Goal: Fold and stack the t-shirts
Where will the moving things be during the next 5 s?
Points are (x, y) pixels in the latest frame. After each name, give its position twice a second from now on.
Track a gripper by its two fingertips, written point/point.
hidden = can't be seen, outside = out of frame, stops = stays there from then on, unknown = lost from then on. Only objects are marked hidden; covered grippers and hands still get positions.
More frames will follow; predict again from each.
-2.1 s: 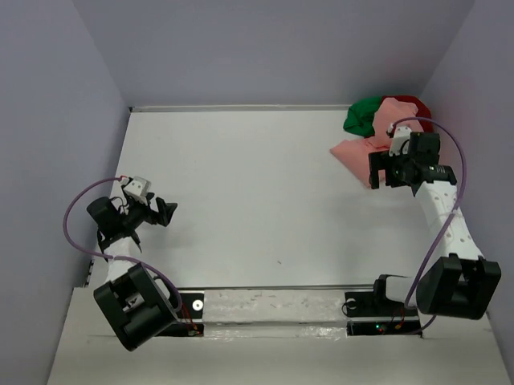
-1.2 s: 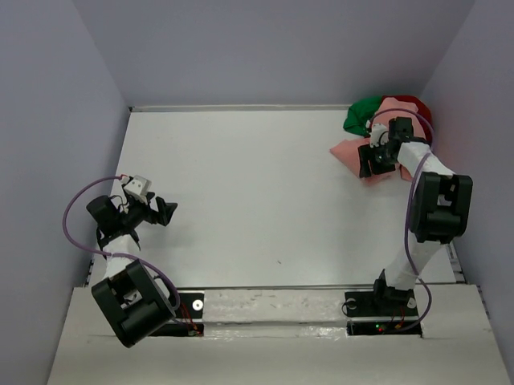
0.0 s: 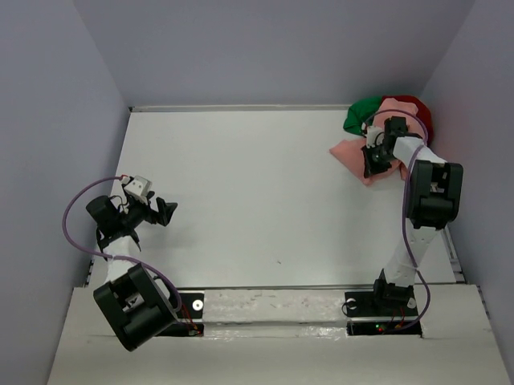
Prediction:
pink t-shirt: (380, 145) (367, 153) (334, 176) (316, 186) stops
robot's left gripper: (154, 192)/(176, 203) (154, 192)/(175, 202) (154, 192)/(176, 202) (154, 191)/(176, 202) (158, 191)/(179, 203) (165, 170)/(184, 184) (190, 175)/(206, 190) (205, 170)/(220, 188) (244, 190)/(254, 210) (257, 198)/(265, 211) (257, 205)/(257, 205)
robot's right gripper: (364, 176)/(364, 176) (339, 153)/(339, 153) (308, 148)/(308, 148) (290, 176)/(296, 160) (341, 181)/(359, 170) (353, 188)/(373, 180) (366, 191)/(366, 191) (369, 186)/(369, 186) stops

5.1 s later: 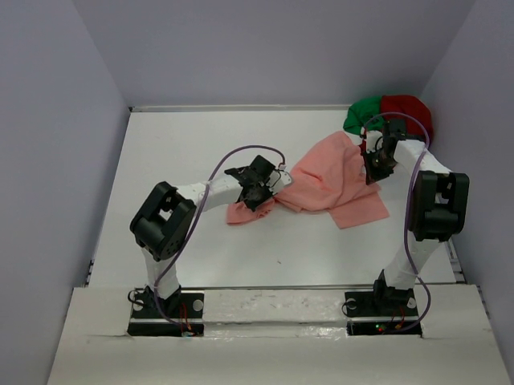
pink t-shirt: (316, 185) (319, 181) (304, 176) stops
robot's left gripper: (255, 203)/(255, 203) (232, 171)/(232, 171) (205, 161)/(209, 171) (199, 145)/(207, 164) (224, 148)/(240, 165) (234, 199)/(242, 211) (235, 197)/(242, 208) (235, 187)/(241, 196) (235, 185)/(240, 192) (235, 185)/(241, 192) (243, 191)/(243, 191)

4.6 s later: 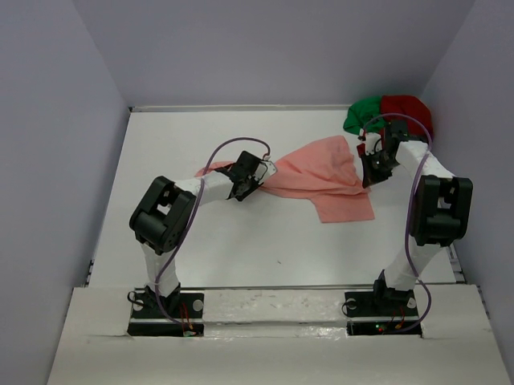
pink t-shirt: (304, 177) (304, 177) (298, 175) (282, 167) (274, 165) (279, 170) (281, 172) stops
robot's left gripper: (237, 186)/(242, 193) (242, 191)/(242, 191) (224, 161)/(224, 161) (183, 129)/(183, 129) (169, 139)/(169, 139) (181, 153)/(181, 153) (193, 163)/(194, 164) (183, 138)/(200, 150) (204, 159)/(207, 161) (210, 180)/(212, 181) (204, 186)/(207, 188)
robot's right gripper: (363, 186)/(363, 186) (363, 186)/(363, 186) (363, 184)/(363, 184) (369, 156)/(369, 156) (371, 141)/(371, 141) (369, 143)/(369, 143) (365, 153)/(365, 153) (364, 158)/(364, 158) stops

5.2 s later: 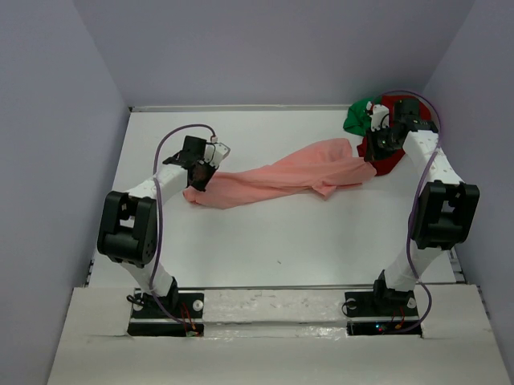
robot's left gripper: (201, 183)/(204, 185) (200, 181)/(206, 185) (204, 186)/(208, 189) (206, 187)/(206, 187) (203, 171)/(203, 171) (201, 181)/(204, 182) (200, 184)/(204, 187) (196, 182)/(201, 185) (198, 187)/(201, 189) (202, 192)/(202, 192) (200, 176)/(200, 176)

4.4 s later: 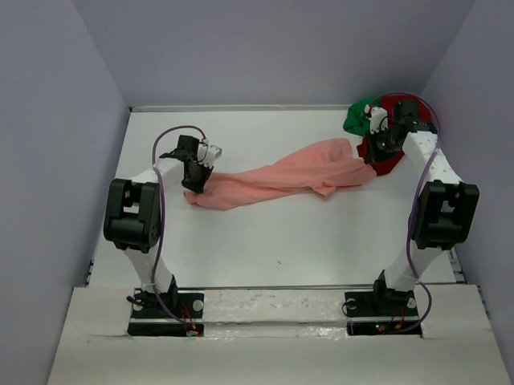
robot's left gripper: (202, 191)/(202, 191) (200, 181)/(200, 181) (200, 179)/(202, 180) (198, 185)/(202, 187) (197, 189)/(201, 190) (197, 192)/(203, 194) (199, 194)/(200, 194) (200, 192)/(200, 192) (198, 182)/(198, 182) (196, 181)/(196, 181) (185, 161)/(185, 161)

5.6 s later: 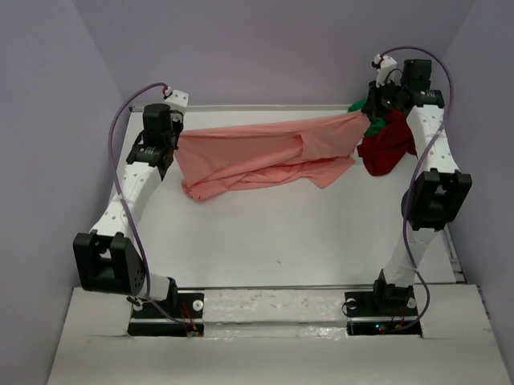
pink t-shirt: (267, 153) (271, 132) (270, 126) (261, 147) (266, 167) (263, 191) stops
robot's left gripper: (164, 131)/(164, 131) (163, 86)/(163, 86) (130, 79)/(130, 79) (97, 93)/(97, 93) (119, 85)/(119, 85) (143, 124)/(169, 128) (135, 112)/(166, 121) (164, 186)/(188, 198) (166, 193)/(190, 206) stops
robot's right gripper: (363, 109)/(363, 109) (370, 81)/(370, 81) (392, 68)/(392, 68) (416, 82)/(416, 82) (396, 71)/(396, 71) (347, 120)/(367, 113) (360, 127)/(385, 114) (352, 201)/(372, 194) (346, 206)/(362, 204) (344, 198)/(359, 196) (348, 199)/(356, 198)

